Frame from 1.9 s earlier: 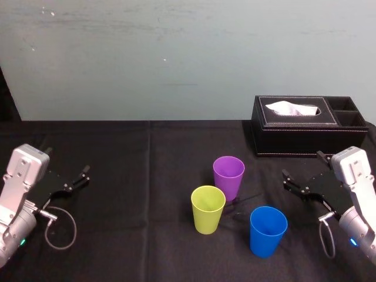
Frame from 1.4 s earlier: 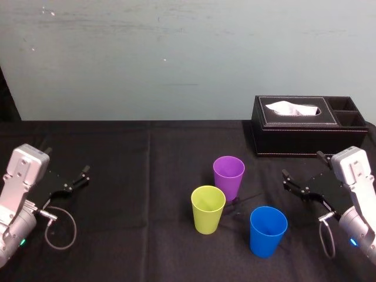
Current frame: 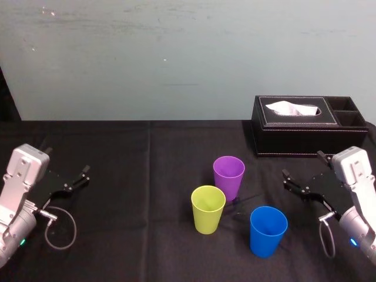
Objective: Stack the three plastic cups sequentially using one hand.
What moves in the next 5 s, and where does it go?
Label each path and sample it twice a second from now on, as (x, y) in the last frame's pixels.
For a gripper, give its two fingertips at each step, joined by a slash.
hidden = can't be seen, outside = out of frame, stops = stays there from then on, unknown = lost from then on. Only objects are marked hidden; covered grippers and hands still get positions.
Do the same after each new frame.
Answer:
robot's right gripper: (285, 169)/(318, 153) (295, 178)/(328, 163) (315, 223)/(346, 204) (303, 268)/(327, 241) (282, 268)/(305, 241) (267, 256)/(291, 231) (261, 250)/(285, 227) (256, 242)/(282, 221) (254, 238)/(279, 219) (250, 236)/(276, 217) (247, 235)/(273, 217)

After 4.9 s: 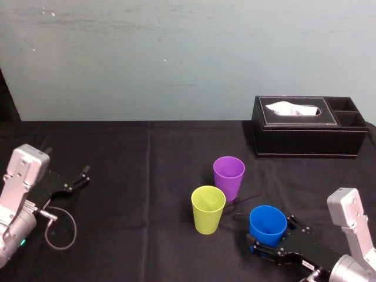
blue plastic cup: (267, 230) (266, 229) (268, 222) (270, 215) (258, 185) (242, 150) (236, 147) (234, 147) (233, 148) stops
robot's right gripper: (248, 236)/(274, 217) (245, 233)/(270, 214) (246, 232)/(268, 216) (249, 223)/(268, 209) (242, 181)/(262, 168) (222, 152)/(242, 139) (218, 148)/(238, 137) (216, 148)/(235, 136) (215, 149)/(235, 138) (215, 151)/(234, 139) (215, 152)/(234, 141)

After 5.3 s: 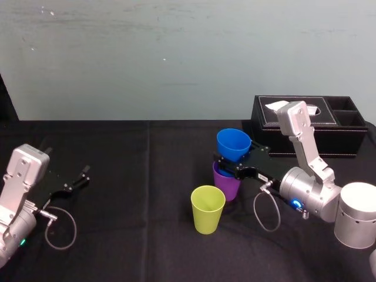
blue plastic cup: (232, 152) (232, 153) (229, 173) stops
robot's right gripper: (215, 153)/(234, 142) (214, 154)/(235, 142) (212, 156)/(238, 141) (221, 150)/(248, 134) (244, 185)/(270, 167) (237, 230)/(261, 208) (219, 235)/(244, 212) (212, 231)/(237, 209) (205, 227)/(230, 205) (200, 224)/(224, 203) (195, 223)/(220, 202)

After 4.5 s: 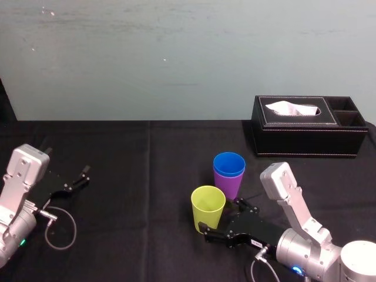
lime green plastic cup: (208, 209) (208, 209) (208, 209) (208, 209) (208, 209) (208, 207) (209, 204) (211, 195) (216, 160) (222, 132) (229, 134)
robot's right gripper: (200, 224)/(224, 203) (195, 223)/(220, 202) (191, 222)/(216, 201) (188, 219)/(213, 198) (188, 218)/(213, 198) (187, 218)/(212, 198) (190, 215)/(209, 201) (193, 202)/(211, 187) (195, 156)/(214, 142) (204, 134)/(224, 123) (212, 137)/(232, 127)

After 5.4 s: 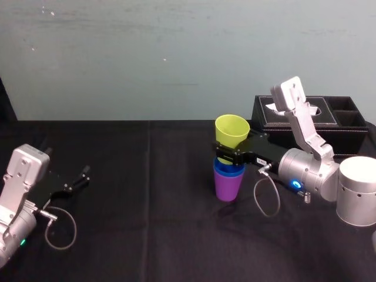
lime green plastic cup: (231, 139) (230, 143) (229, 147) (228, 151) (229, 153) (229, 166) (229, 169) stops
robot's right gripper: (214, 142)/(233, 132) (213, 146)/(232, 136) (212, 149)/(231, 139) (211, 157)/(230, 146) (213, 158)/(231, 148) (212, 159)/(233, 147) (210, 161)/(236, 146) (219, 142)/(247, 129) (261, 141)/(294, 134) (279, 173)/(315, 167) (279, 178)/(315, 172)

